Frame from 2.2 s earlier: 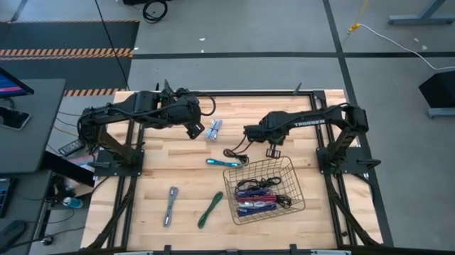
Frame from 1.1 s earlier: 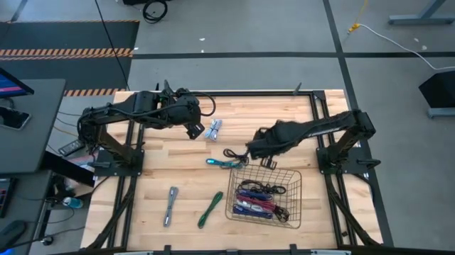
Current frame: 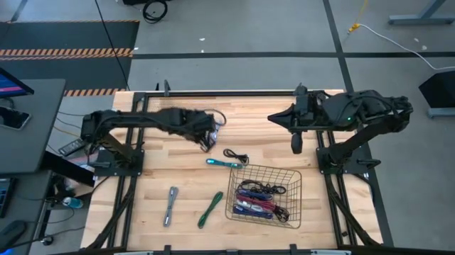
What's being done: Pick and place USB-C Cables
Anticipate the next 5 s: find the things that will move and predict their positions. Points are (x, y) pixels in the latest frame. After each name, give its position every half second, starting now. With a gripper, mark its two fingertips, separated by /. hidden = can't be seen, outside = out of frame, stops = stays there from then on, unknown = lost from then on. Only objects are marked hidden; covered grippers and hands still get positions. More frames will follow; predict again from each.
teal cable bundle: (224, 164) (224, 164) (224, 164) (224, 164) (224, 164) (224, 164) (227, 157) (236, 152) (255, 154) (260, 171) (261, 188)
robot's left gripper: (203, 137)/(203, 137) (208, 163)/(209, 163) (213, 156)/(213, 164) (214, 153)/(215, 160) (215, 155)/(215, 164) (213, 158)/(213, 167) (215, 158)/(215, 160) (219, 151)/(219, 153) (240, 149)/(239, 150) (249, 168)/(248, 170) (247, 182)/(246, 184)
robot's right gripper: (269, 118)/(269, 118) (270, 118)/(270, 118) (268, 123)/(268, 121) (270, 133)/(270, 131) (278, 135)/(276, 132) stops

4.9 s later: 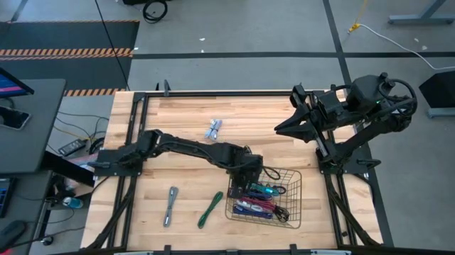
robot's left gripper: (246, 182)/(245, 184) (248, 182)/(247, 184) (252, 182)/(251, 184) (252, 182)/(252, 183) (252, 183)/(252, 185) (252, 180)/(252, 186) (265, 169)/(264, 176) (226, 126)/(229, 132) (208, 132)/(211, 137) (203, 138)/(206, 143) (203, 132)/(207, 137)
robot's right gripper: (277, 132)/(276, 129) (277, 132)/(276, 129) (277, 132)/(276, 129) (277, 132)/(276, 129) (277, 132)/(276, 129) (277, 132)/(276, 129) (277, 132)/(276, 129) (279, 136)/(277, 133) (280, 143)/(278, 140) stops

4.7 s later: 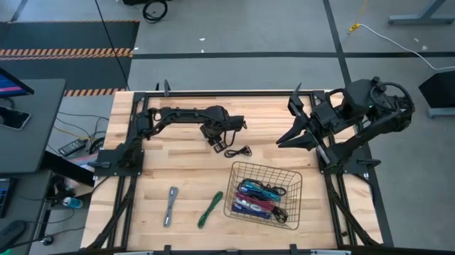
robot's left gripper: (206, 135)/(209, 140) (204, 133)/(207, 138) (205, 134)/(209, 138) (205, 132)/(208, 137) (205, 131)/(209, 136) (206, 131)/(209, 136) (195, 138)/(197, 143) (207, 135)/(210, 140) (209, 136)/(210, 137) (207, 128)/(207, 129) (223, 143)/(223, 144)
robot's right gripper: (279, 146)/(278, 144) (280, 146)/(278, 143) (280, 146)/(278, 143) (281, 147)/(279, 144) (281, 147)/(279, 145) (281, 147)/(279, 145) (281, 147)/(279, 144) (281, 145)/(280, 142) (282, 145)/(280, 142) (281, 145)/(280, 142) (278, 136)/(276, 133)

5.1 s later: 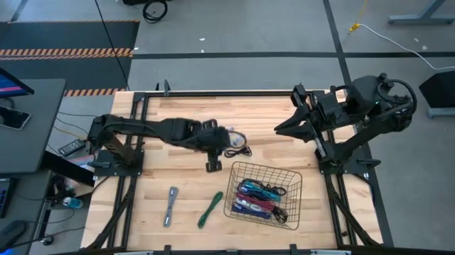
pale blue cable bundle: (231, 142) (250, 164) (258, 186) (255, 198) stops
robot's left gripper: (225, 148)/(225, 149) (239, 169)/(239, 170) (248, 191)/(248, 193) (246, 198)/(246, 199) (246, 198)/(245, 199) (245, 198)/(245, 199) (246, 196)/(245, 197) (247, 193)/(245, 197) (245, 171)/(245, 172) (204, 134)/(204, 134) (186, 124)/(186, 124)
robot's right gripper: (277, 133)/(276, 130) (274, 127)/(273, 124) (276, 125)/(274, 122) (276, 125)/(275, 122) (276, 125)/(275, 122) (276, 125)/(275, 122) (276, 125)/(275, 122) (276, 125)/(275, 122) (273, 131)/(272, 128) (268, 136)/(268, 135) (259, 171)/(259, 171)

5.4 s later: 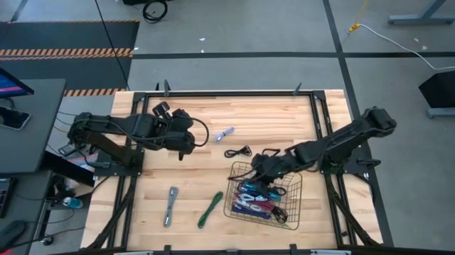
wire basket: (264, 195) (263, 194) (249, 188) stops
teal cable bundle: (262, 191) (262, 191) (251, 186) stops
pale blue cable bundle: (254, 198) (254, 198) (241, 190) stops
robot's left gripper: (185, 120)/(186, 121) (186, 120)/(186, 121) (185, 121)/(186, 121) (184, 117)/(184, 117) (188, 104)/(189, 105) (195, 93)/(199, 99) (209, 113)/(213, 117) (217, 126)/(221, 133) (218, 128)/(223, 136) (218, 132)/(223, 139) (219, 135)/(221, 139)
robot's right gripper: (249, 183)/(249, 183) (230, 190)/(230, 190) (216, 178)/(216, 178) (219, 179)/(219, 179) (236, 151)/(236, 151) (249, 148)/(249, 147) (260, 142)/(260, 142) (275, 136)/(275, 136) stops

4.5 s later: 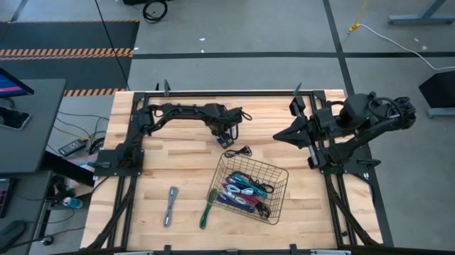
lavender cable bundle: (225, 134) (225, 134) (224, 131) (228, 128) (239, 155) (238, 174) (238, 176) (238, 179) (238, 181) (236, 184) (234, 186)
robot's left gripper: (218, 132)/(223, 139) (219, 135)/(221, 139) (215, 134)/(216, 136) (221, 124)/(222, 126) (232, 151)/(231, 153) (236, 168)/(235, 171) (238, 176)/(237, 179) (235, 179)/(234, 181) (235, 179)/(234, 181) (240, 175)/(237, 181) (236, 142)/(235, 148)
robot's right gripper: (274, 137)/(274, 137) (275, 138)/(275, 138) (275, 138)/(275, 138) (274, 139)/(274, 138) (273, 133)/(273, 132) (271, 129)/(271, 129) (265, 133)/(265, 132) (263, 133)/(263, 133) (263, 133)/(263, 133) (263, 133)/(263, 133) (264, 117)/(264, 116)

